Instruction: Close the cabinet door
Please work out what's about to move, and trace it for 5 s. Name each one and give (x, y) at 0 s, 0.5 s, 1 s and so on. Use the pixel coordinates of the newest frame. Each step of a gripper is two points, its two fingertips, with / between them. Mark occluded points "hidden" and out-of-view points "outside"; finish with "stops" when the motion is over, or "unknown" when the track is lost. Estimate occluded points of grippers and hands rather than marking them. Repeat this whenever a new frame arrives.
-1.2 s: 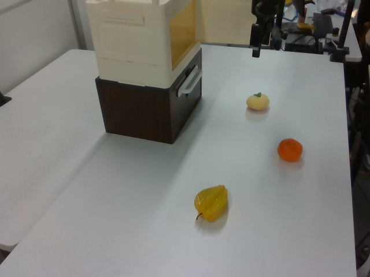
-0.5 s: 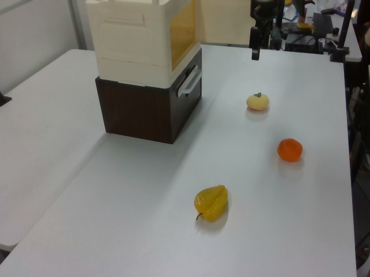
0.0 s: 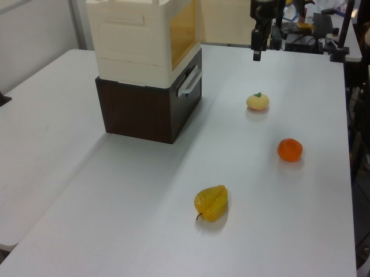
cream cabinet door with orange handle: (236, 21) (236, 21) (236, 21) (236, 21) (236, 21) (236, 21) (236, 21) (220, 27) (198, 34) (186, 36) (183, 35)
gripper: (265, 53)/(259, 62) (262, 59)/(262, 60) (259, 52)/(259, 53) (253, 11)/(253, 11) outside outside outside (227, 7)/(227, 7) (213, 13)/(213, 13) (197, 16)/(197, 16) (193, 13)/(193, 13)

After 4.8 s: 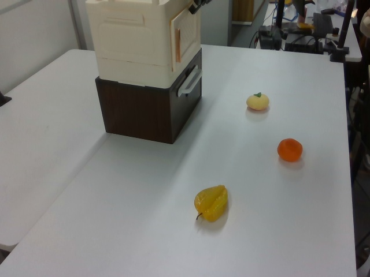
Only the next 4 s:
gripper: (194, 14)/(194, 14) (192, 14)/(192, 14) (192, 16)/(192, 16) (191, 16)/(191, 16) (191, 16)/(191, 16) (204, 35)/(204, 35) (240, 38)/(240, 38) (261, 44)/(261, 44) (269, 40)/(265, 47)

